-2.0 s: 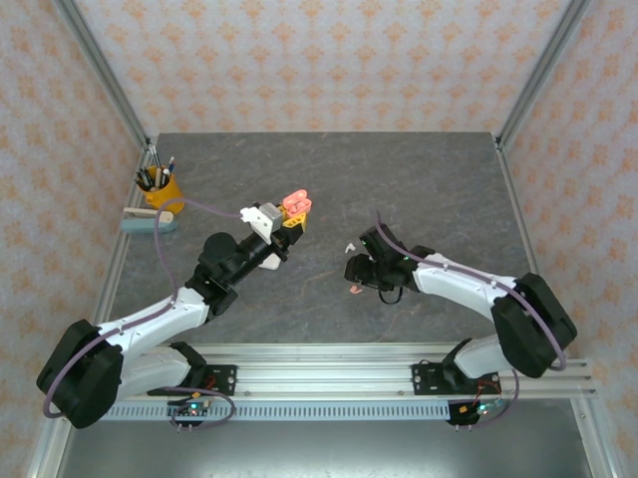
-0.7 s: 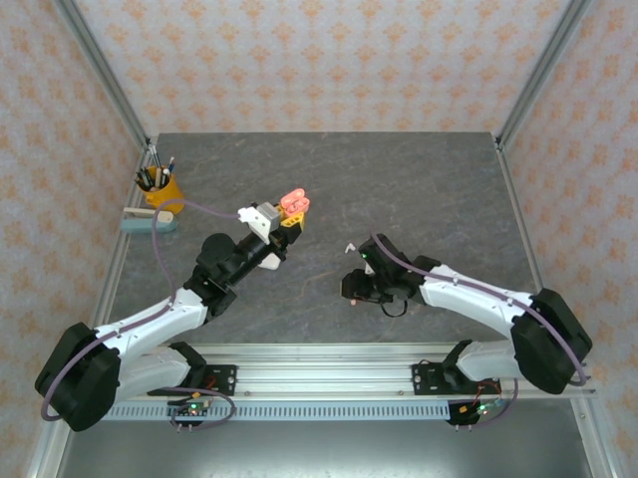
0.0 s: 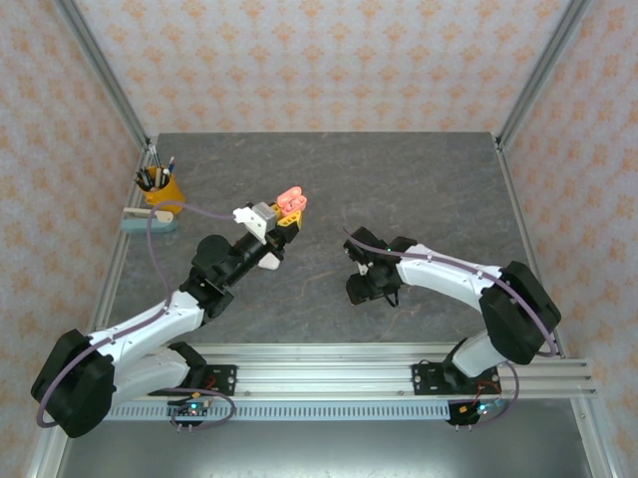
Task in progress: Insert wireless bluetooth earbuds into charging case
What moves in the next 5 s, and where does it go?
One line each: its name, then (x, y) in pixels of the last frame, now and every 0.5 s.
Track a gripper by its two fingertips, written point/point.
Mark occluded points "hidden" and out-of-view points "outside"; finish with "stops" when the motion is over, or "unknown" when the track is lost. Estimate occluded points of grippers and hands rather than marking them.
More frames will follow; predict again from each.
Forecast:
right gripper: (351, 300)/(359, 301) (354, 309)/(364, 307) (348, 307)/(359, 304) (341, 303)/(353, 300) (336, 298)/(350, 295) (334, 300)/(348, 297) (338, 301)/(351, 297) (342, 301)/(353, 297) (346, 299)/(354, 296) (354, 291)/(360, 289) (358, 262)/(363, 261)

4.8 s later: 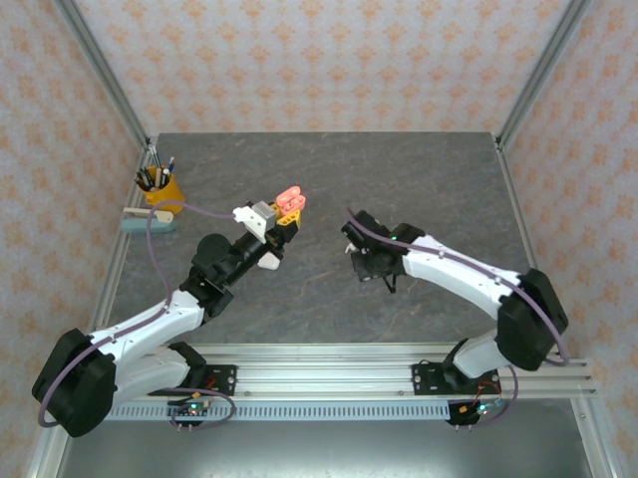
pink charging case: (290, 200) (300, 196) (310, 192) (312, 190) (313, 189) (313, 189) (313, 189) (313, 190) (315, 191) (314, 190) (317, 185)
left gripper: (278, 202)/(300, 210) (289, 197)/(309, 207) (300, 192)/(318, 203) (302, 191)/(321, 201) (303, 190)/(322, 200) (303, 190)/(322, 200) (303, 190)/(322, 200) (303, 190)/(322, 201) (305, 191)/(324, 202) (304, 190)/(323, 202) (307, 185)/(325, 197)
right gripper: (363, 280)/(369, 278) (347, 225)/(351, 227) (331, 170)/(333, 176) (322, 173)/(325, 179) (318, 176)/(321, 181) (318, 178)/(321, 184) (319, 180)/(322, 186) (319, 184)/(322, 189) (320, 187)/(323, 192) (322, 191)/(325, 196) (325, 194)/(327, 199)

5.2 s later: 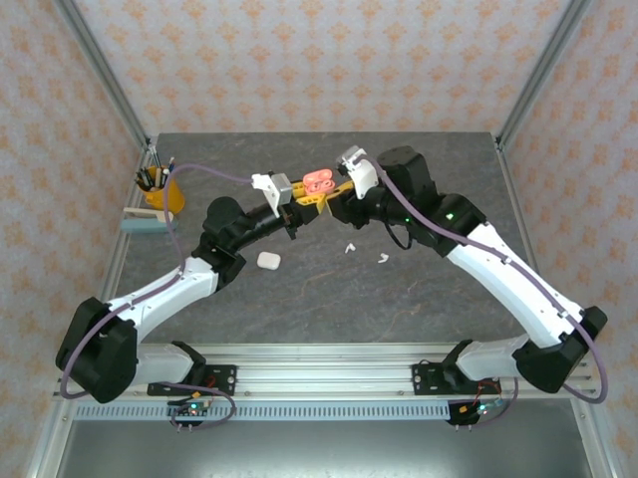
pink charging case: (319, 182) (323, 189) (326, 190) (329, 191) (334, 195) (333, 206) (328, 215) stops
left gripper: (308, 183)/(326, 195) (313, 187)/(330, 200) (317, 187)/(332, 200) (322, 187)/(335, 199) (328, 190)/(338, 202) (333, 200)/(337, 213) (329, 203)/(331, 217) (284, 180)/(289, 194) (215, 159)/(225, 174) (206, 168)/(217, 184) (207, 174)/(218, 190)
right gripper: (326, 195)/(328, 200) (336, 151)/(338, 164) (346, 160)/(347, 173) (355, 168)/(356, 181) (362, 179)/(362, 194) (354, 190)/(354, 205) (346, 194)/(345, 206) (307, 210)/(325, 224) (248, 235)/(299, 251) (241, 249)/(289, 263) (243, 257)/(286, 267)

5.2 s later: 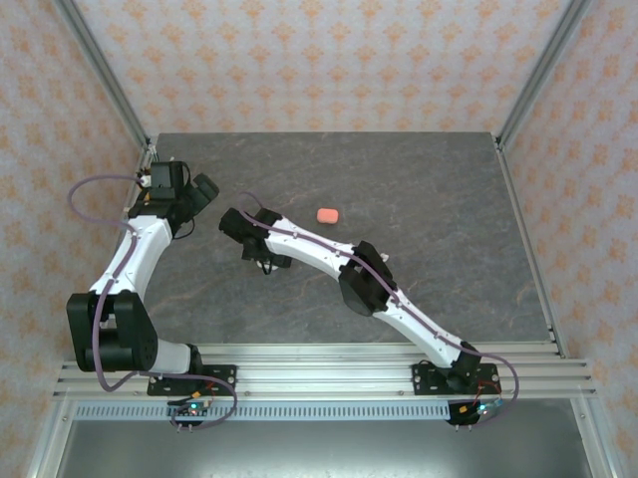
white charging case: (267, 261) (284, 266) (301, 272) (303, 274) stops
left gripper: (207, 176)/(218, 191) (220, 179)/(231, 193) (234, 182)/(243, 196) (229, 190)/(239, 204) (233, 194)/(241, 209) (236, 193)/(244, 208) (238, 191)/(246, 206) (239, 190)/(247, 205) (240, 190)/(248, 205) (244, 196)/(251, 211) (244, 196)/(251, 211)
right gripper: (245, 259)/(285, 267) (263, 264)/(301, 270) (281, 270)/(317, 272) (288, 272)/(327, 272) (281, 274)/(327, 263) (284, 278)/(327, 262) (291, 283)/(326, 265) (293, 283)/(326, 266) stops

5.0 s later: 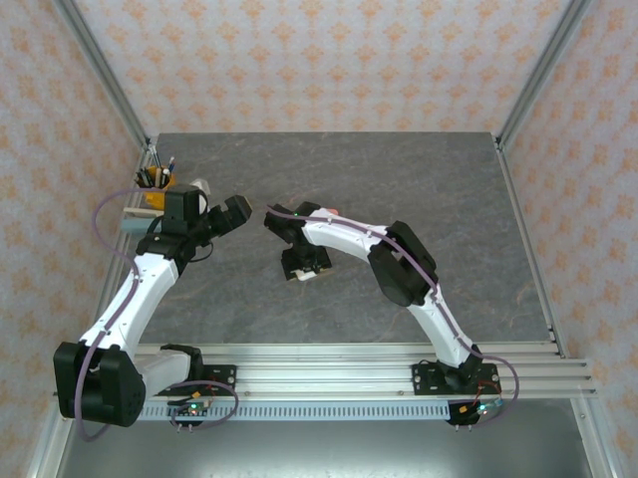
white charging case: (306, 272) (310, 266) (313, 260) (313, 246) (312, 235) (310, 232) (310, 229) (311, 227) (311, 225) (312, 222) (313, 219)
left gripper: (244, 196)/(251, 211) (248, 208)/(255, 223) (252, 219)/(259, 234) (275, 230)/(281, 244) (295, 237)/(300, 250) (302, 230)/(307, 241) (309, 222)/(314, 233) (310, 221)/(315, 232) (310, 219)/(315, 230) stops
right gripper: (290, 280)/(326, 271) (294, 271)/(328, 266) (298, 262)/(330, 262) (300, 243)/(328, 252) (301, 227)/(326, 245) (299, 222)/(323, 244) (298, 217)/(321, 242) (300, 214)/(322, 240) (302, 212)/(323, 238) (302, 208)/(324, 237) (302, 202)/(326, 236)

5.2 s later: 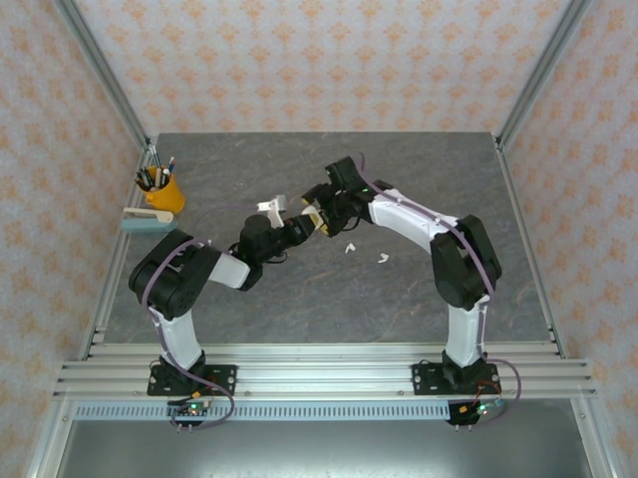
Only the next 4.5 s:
white charging case: (313, 218) (312, 220) (318, 221) (318, 221) (319, 218) (319, 216) (321, 214) (324, 213) (331, 210) (340, 216)
left gripper: (312, 215)/(317, 225) (315, 217)/(318, 224) (322, 219)/(323, 225) (322, 220)/(323, 226) (323, 218)/(324, 224) (323, 216)/(324, 222) (325, 214)/(326, 220) (326, 212)/(327, 218) (324, 209)/(325, 215) (313, 211)/(322, 226)
right gripper: (302, 200)/(327, 235) (332, 186)/(356, 212) (327, 211)/(350, 228) (325, 213)/(348, 230) (328, 214)/(352, 232) (331, 215)/(354, 232) (332, 213)/(344, 226) (333, 211)/(337, 220) (339, 208)/(342, 217) (346, 212)/(351, 221)

